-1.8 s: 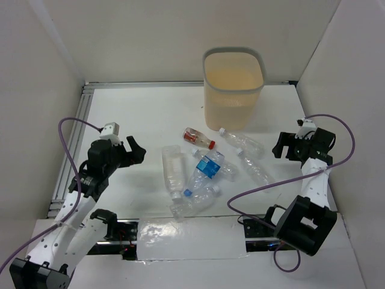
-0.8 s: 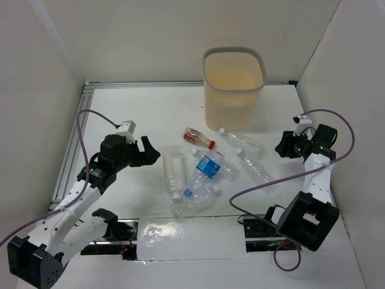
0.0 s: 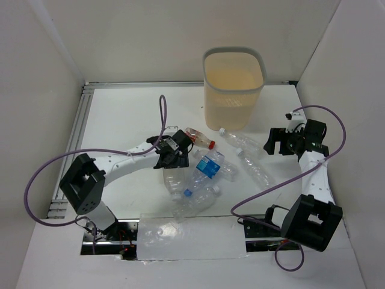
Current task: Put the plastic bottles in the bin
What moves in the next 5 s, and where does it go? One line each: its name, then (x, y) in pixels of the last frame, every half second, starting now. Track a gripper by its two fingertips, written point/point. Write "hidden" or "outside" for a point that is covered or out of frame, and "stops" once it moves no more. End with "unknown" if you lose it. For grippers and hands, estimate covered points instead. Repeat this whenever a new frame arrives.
large square clear bottle: (174, 172) (174, 172) (194, 123) (223, 64) (231, 46) (233, 70) (233, 99) stops
clear bottle with white cap: (242, 142) (242, 142) (242, 142) (242, 142) (242, 142) (242, 142) (242, 142) (242, 142) (242, 143) (241, 145) (230, 124)
robot's left gripper: (162, 166)/(182, 164) (164, 167)/(182, 166) (181, 121)/(201, 120) (210, 44)/(231, 44) (220, 44)/(239, 43) (214, 45)/(234, 44) (213, 48)/(233, 50) (162, 120)/(182, 123) (163, 173)/(181, 180) (175, 185)/(191, 197) (186, 188)/(201, 204)
robot's right gripper: (265, 147)/(283, 146) (264, 147)/(282, 146) (260, 148)/(274, 146) (253, 150)/(265, 146) (255, 148)/(268, 144) (254, 149)/(271, 143) (255, 149)/(270, 143) (249, 151)/(264, 141) (247, 151)/(259, 139) (250, 159)/(256, 148) (247, 143)/(249, 127)

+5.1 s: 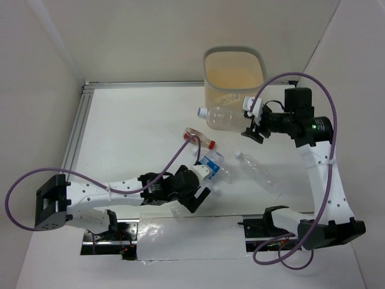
clear bottle with white cap: (227, 117) (226, 65) (224, 71) (222, 88) stops
clear bottle with white cap: (195, 202) (195, 202) (195, 202) (195, 203) (205, 161) (224, 81) (223, 42) (238, 80) (235, 90) stops
clear bottle with blue-white cap: (257, 171) (260, 168) (260, 167) (260, 167) (260, 167) (260, 167) (260, 167) (260, 167) (260, 169) (259, 119) (253, 71)
robot's left gripper: (186, 187)/(200, 202) (180, 188)/(196, 202) (180, 192)/(195, 206) (185, 200)/(192, 209) (200, 181)/(208, 191) (210, 88)/(222, 93) (219, 57)/(230, 56) (218, 64)/(236, 62) (188, 108)/(208, 116) (174, 170)/(191, 181) (182, 174)/(198, 186)
robot's right gripper: (242, 132)/(246, 116) (232, 70)/(245, 59) (237, 67)/(256, 56) (263, 120)/(274, 111) (262, 157)/(277, 148) (262, 166)/(277, 156) (262, 167)/(277, 157) (257, 168)/(271, 157) (252, 173)/(262, 166) (253, 129)/(261, 120) (240, 75)/(251, 65)

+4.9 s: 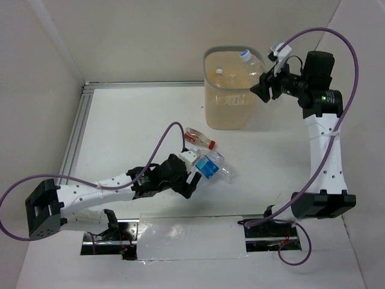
clear bottle with blue-white cap: (260, 76) (235, 59) (225, 81) stops
bottle with blue label: (203, 172) (203, 172) (204, 172) (211, 158) (211, 104) (214, 52) (229, 60) (239, 77) (239, 77) (239, 77) hidden
clear bottle with white cap: (215, 165) (215, 165) (215, 165) (215, 165) (215, 165) (215, 165) (215, 165) (215, 164) (207, 148) (199, 131) (196, 107)
robot's left gripper: (179, 174)/(195, 187) (184, 178)/(199, 191) (186, 176)/(202, 188) (195, 177)/(200, 181) (209, 122)/(217, 125) (214, 60)/(220, 59) (221, 64)/(238, 61) (194, 87)/(214, 90) (151, 161)/(170, 161) (151, 171)/(170, 167) (166, 166)/(183, 161)
robot's right gripper: (250, 88)/(260, 77) (227, 67)/(240, 57) (253, 54)/(272, 46) (267, 120)/(274, 115) (244, 164)/(253, 153) (246, 161)/(257, 150) (246, 160)/(259, 148) (232, 165)/(241, 152) (210, 174)/(218, 159) (208, 168)/(213, 157) (201, 130)/(206, 118)

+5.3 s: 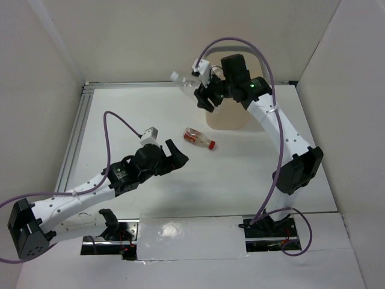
clear bottle with white cap: (197, 92) (238, 42) (231, 72) (228, 75) stops
small bottle with red cap: (199, 138) (199, 138) (199, 138) (199, 138) (199, 138) (200, 138) (197, 143) (200, 153) (212, 159) stops
robot's left gripper: (171, 164)/(187, 157) (181, 160)/(197, 152) (183, 158)/(200, 149) (186, 146)/(198, 133) (187, 140)/(198, 127) (189, 141)/(200, 129) (190, 141)/(200, 133) (182, 154)/(193, 148) (190, 141)/(190, 141) (194, 150)/(208, 148) (207, 156)/(223, 160)
robot's right gripper: (199, 105)/(206, 92) (238, 52)/(253, 45) (232, 65)/(251, 56) (262, 104)/(268, 99) (254, 151)/(262, 144) (252, 154)/(264, 143) (251, 154)/(263, 143) (250, 155)/(262, 143) (250, 156)/(261, 145) stops

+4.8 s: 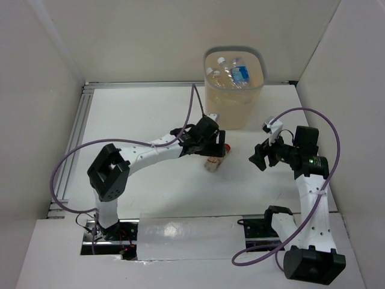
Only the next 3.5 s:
small bottle with red cap: (217, 158) (211, 160) (206, 161) (220, 124) (235, 65) (243, 73) (250, 81) (251, 82)
robot's left gripper: (208, 152)/(223, 154) (201, 159)/(216, 163) (200, 160)/(212, 164) (210, 133)/(224, 138) (231, 63)/(243, 63) (228, 70)/(244, 68) (205, 75)/(223, 78) (155, 156)/(173, 160)
robot's right gripper: (250, 158)/(262, 147) (250, 158)/(262, 147) (250, 158)/(262, 147) (255, 154)/(257, 153) (255, 154)/(257, 153) (249, 160)/(264, 147) (249, 157)/(264, 146) (255, 147)/(274, 142)

